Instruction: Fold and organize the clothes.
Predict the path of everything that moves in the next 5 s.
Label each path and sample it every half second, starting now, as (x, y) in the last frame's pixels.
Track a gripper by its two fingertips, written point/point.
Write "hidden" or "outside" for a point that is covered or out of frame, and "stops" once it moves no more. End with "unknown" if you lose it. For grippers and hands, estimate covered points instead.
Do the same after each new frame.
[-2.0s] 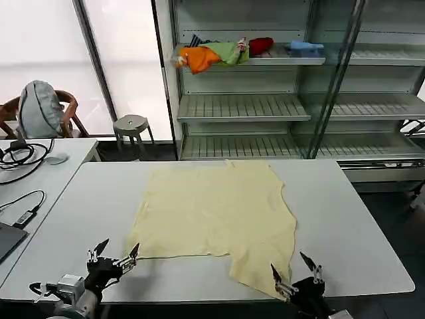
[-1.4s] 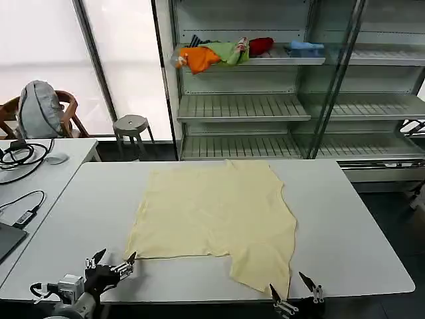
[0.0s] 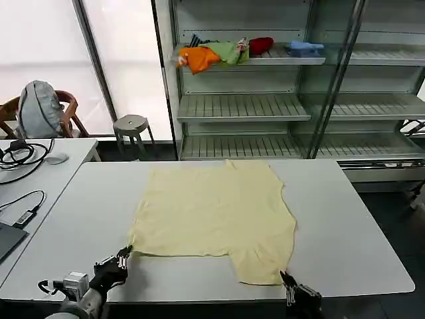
yellow T-shirt: (217, 216) (216, 209) (214, 200) (214, 197) (213, 195) (213, 195) (213, 195) (213, 195) (213, 195) (213, 195) (215, 200)
robot's left gripper: (130, 246)/(131, 246) (136, 226)/(136, 226) (138, 208)/(138, 208) (138, 202)/(138, 202) (141, 202)/(141, 202) (134, 198)/(153, 198) (127, 197)/(146, 197) (124, 205)/(144, 207) (137, 215)/(138, 215) (140, 216)/(141, 216) (136, 219)/(137, 219)
robot's right gripper: (282, 265)/(282, 265) (282, 227)/(282, 227) (276, 205)/(276, 205) (273, 198)/(273, 198) (272, 192)/(272, 192) (262, 190)/(275, 187) (265, 190)/(285, 185) (271, 204)/(293, 199) (282, 221)/(282, 221) (282, 225)/(282, 225) (286, 230)/(286, 230)

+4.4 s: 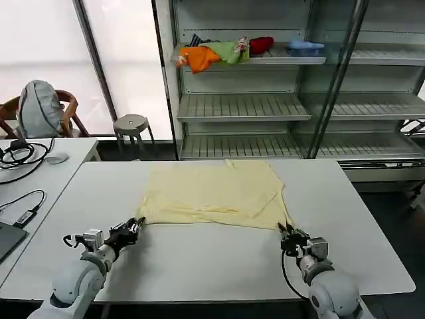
yellow T-shirt: (213, 195) (214, 197) (216, 211) (213, 229) (211, 237) stops
robot's left gripper: (141, 216)/(141, 216) (138, 218)/(138, 218) (134, 232)/(134, 232) (125, 253)/(125, 253) (106, 262)/(130, 269) (104, 233)/(129, 239) (108, 209)/(131, 213) (116, 200)/(136, 203) (126, 195)/(146, 197) (139, 195)/(140, 195) (142, 196)/(142, 196)
robot's right gripper: (281, 225)/(281, 225) (285, 228)/(285, 228) (292, 243)/(292, 243) (288, 263)/(302, 258) (285, 269)/(310, 258) (284, 232)/(309, 225) (259, 188)/(282, 183) (251, 167)/(270, 165) (245, 170)/(263, 168) (253, 173)/(253, 173) (252, 176)/(252, 176)

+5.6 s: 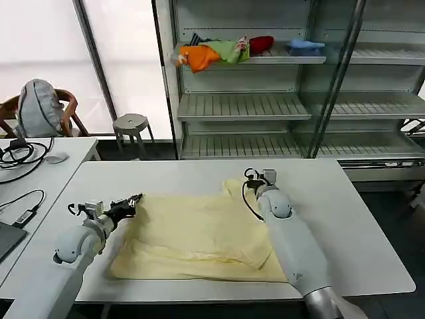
yellow T-shirt: (211, 236) (211, 237) (211, 241) (210, 244) (210, 247) (210, 249) stops
robot's left gripper: (141, 194)/(142, 194) (139, 196)/(139, 196) (136, 203)/(137, 203) (133, 211)/(134, 211) (133, 219)/(134, 219) (133, 223)/(133, 223) (132, 224)/(133, 225) (132, 228)/(132, 228) (131, 227)/(132, 227) (130, 228)/(130, 229) (121, 228)/(142, 234)
robot's right gripper: (253, 175)/(253, 175) (256, 171)/(256, 171) (262, 181)/(262, 181) (267, 194)/(267, 194) (269, 201)/(269, 201) (270, 207)/(270, 207) (272, 210)/(272, 210) (273, 215)/(273, 215) (277, 217)/(277, 217) (282, 219)/(282, 219) (271, 225)/(295, 220)

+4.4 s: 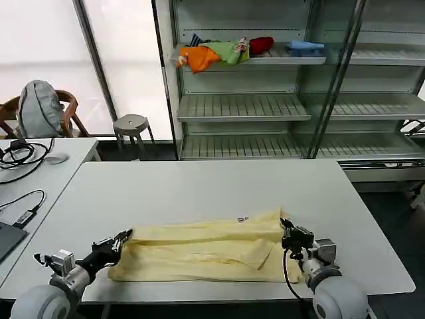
yellow T-shirt: (210, 251) (210, 251) (210, 251) (210, 251) (211, 251) (212, 251) (189, 250) (135, 245) (160, 247) (168, 247) (171, 247)
robot's left gripper: (129, 228)/(130, 228) (121, 229)/(142, 235) (118, 227)/(140, 232) (111, 235)/(135, 234) (124, 244)/(125, 244) (134, 248)/(134, 248) (121, 244)/(122, 244) (58, 217)/(58, 217) (104, 210)/(104, 210) (157, 220)/(157, 220) (175, 216)/(175, 216)
robot's right gripper: (282, 218)/(282, 218) (271, 225)/(294, 220) (278, 222)/(301, 217) (280, 218)/(304, 213) (278, 219)/(302, 214) (277, 219)/(301, 214) (276, 216)/(300, 211) (279, 215)/(302, 210) (287, 214)/(312, 210) (292, 214)/(317, 210) (293, 214)/(318, 209)

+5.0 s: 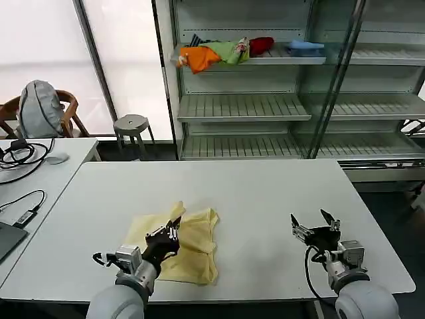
yellow T-shirt: (171, 247) (171, 247) (171, 247) (171, 248) (171, 248) (171, 248) (171, 248) (172, 248) (172, 248) (150, 245) (96, 237)
robot's left gripper: (175, 216)/(175, 216) (173, 215)/(197, 217) (188, 208)/(211, 209) (140, 200)/(165, 200) (120, 224)/(145, 223) (123, 235)/(147, 234) (125, 236)/(148, 232) (138, 237)/(138, 237) (142, 239)/(142, 239) (139, 235)/(140, 234) (77, 215)/(77, 215)
robot's right gripper: (293, 214)/(318, 209) (293, 213)/(318, 209) (291, 214)/(316, 210) (289, 210)/(315, 206) (289, 211)/(315, 206) (288, 212)/(313, 207) (288, 213)/(313, 209) (287, 214)/(312, 210) (287, 215)/(311, 210) (286, 215)/(311, 210) (282, 212)/(307, 207)

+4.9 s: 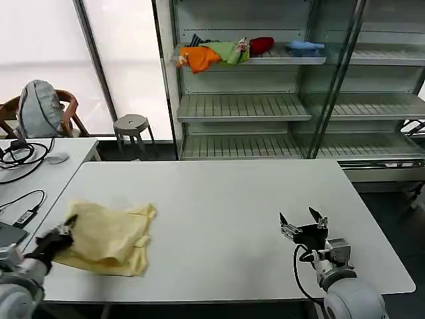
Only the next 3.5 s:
yellow T-shirt: (106, 239) (59, 231) (127, 240) (154, 239) (180, 238) (207, 237) stops
robot's left gripper: (95, 219)/(96, 219) (34, 198)/(35, 198) (132, 216)/(133, 217) (182, 212)/(182, 213) (200, 206)/(200, 206) (208, 199)/(231, 196) (173, 177)/(197, 176) (106, 177)/(133, 181)
robot's right gripper: (282, 212)/(307, 207) (284, 214)/(308, 208) (292, 213)/(318, 209) (292, 210)/(318, 204) (292, 197)/(318, 192) (293, 188)/(319, 183) (286, 184)/(312, 179) (282, 179)/(308, 173)

